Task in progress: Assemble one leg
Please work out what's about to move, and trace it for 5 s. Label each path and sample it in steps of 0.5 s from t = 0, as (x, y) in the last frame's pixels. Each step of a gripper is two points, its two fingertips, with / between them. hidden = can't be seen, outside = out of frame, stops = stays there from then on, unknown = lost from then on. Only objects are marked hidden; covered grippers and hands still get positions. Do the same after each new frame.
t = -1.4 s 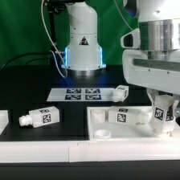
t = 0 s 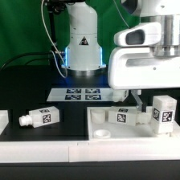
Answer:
gripper: (147, 111)/outside (156, 111)/(172, 111) (157, 109)/(171, 113) (157, 108)/(174, 115) (149, 109)/outside (151, 113)/outside (158, 112)/(174, 113) (155, 112)/(167, 116) (154, 111)/(163, 118) (147, 112)/(178, 117) (149, 114)/outside

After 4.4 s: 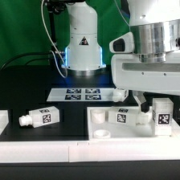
gripper: (148, 112)/(178, 117) (147, 113)/outside (154, 114)/(177, 115) (159, 113)/(170, 117) (164, 114)/(168, 118) (152, 111)/outside (146, 114)/outside (155, 114)/(171, 115) (160, 112)/(168, 116) (165, 112)/(164, 117) (165, 109)/(164, 118)

